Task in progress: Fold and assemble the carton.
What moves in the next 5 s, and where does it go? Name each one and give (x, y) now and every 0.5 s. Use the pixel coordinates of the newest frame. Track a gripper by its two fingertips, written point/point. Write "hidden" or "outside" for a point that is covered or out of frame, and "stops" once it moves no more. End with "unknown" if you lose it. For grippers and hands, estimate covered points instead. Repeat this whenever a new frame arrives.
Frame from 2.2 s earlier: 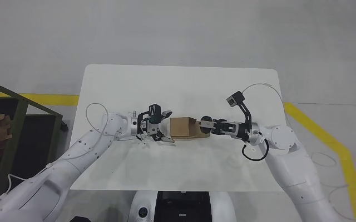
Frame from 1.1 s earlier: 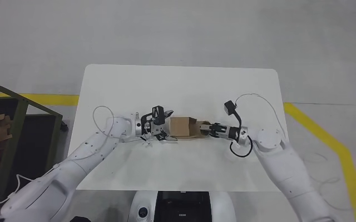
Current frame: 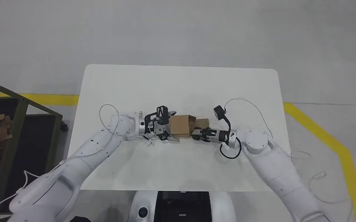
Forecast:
robot's right gripper: (191, 132)/(191, 132) (186, 132)/(186, 132) (185, 130)/(185, 130) (199, 123)/(199, 123) (196, 124)/(196, 124) (197, 123)/(197, 123) (191, 125)/(191, 125) (183, 128)/(183, 128) (192, 122)/(192, 122) (194, 131)/(194, 131) (189, 129)/(189, 129)

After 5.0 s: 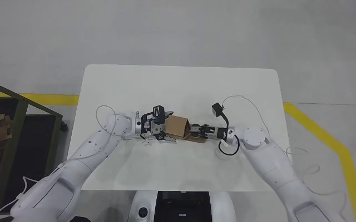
robot's right gripper: (189, 129)/(189, 129) (183, 129)/(183, 129) (178, 130)/(178, 130) (180, 128)/(180, 128) (192, 126)/(192, 126) (204, 132)/(204, 132) (203, 135)/(205, 136) (201, 135)/(203, 137) (196, 135)/(197, 136) (190, 132)/(192, 133) (184, 129)/(189, 131)

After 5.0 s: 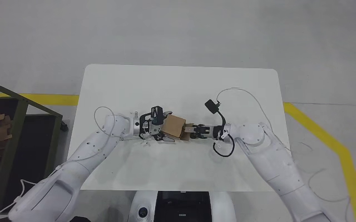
robot's right gripper: (184, 129)/(189, 131) (181, 128)/(185, 132) (182, 129)/(184, 131) (183, 130)/(185, 131) (185, 129)/(186, 131) (182, 129)/(184, 131) (180, 128)/(182, 130) (184, 130)/(185, 131) (182, 132)/(182, 132) (181, 130)/(181, 130) (190, 123)/(197, 130)

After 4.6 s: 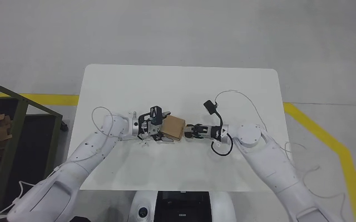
small brown cardboard carton: (173, 128) (173, 128) (173, 128) (173, 128) (175, 125) (177, 122) (179, 119) (179, 119) (179, 119) (176, 118) (175, 116)
robot's left gripper: (170, 113)/(173, 142) (163, 114)/(165, 145) (137, 102)/(147, 132) (125, 100)/(138, 130) (123, 96)/(137, 126) stops
robot's right gripper: (182, 129)/(184, 130) (189, 124)/(197, 130) (179, 125)/(193, 119) (162, 150)/(182, 143) (152, 153)/(170, 148) (161, 134)/(179, 134) (165, 136)/(187, 125) (171, 137)/(195, 120) (168, 135)/(192, 118) (168, 131)/(191, 117) (168, 129)/(185, 118)

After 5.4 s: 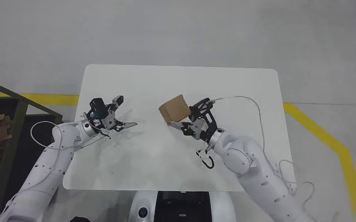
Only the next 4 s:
small brown cardboard carton: (175, 110) (195, 84) (204, 81) (197, 92) (186, 103) (185, 114) (187, 115) stops
robot's right gripper: (170, 123)/(187, 111) (190, 100)/(208, 84) (206, 106)/(226, 80) (190, 112)/(206, 93) (182, 116)/(198, 104) (180, 124)/(196, 114) (179, 126)/(199, 114) (192, 113)/(219, 98) (239, 86)/(266, 82)

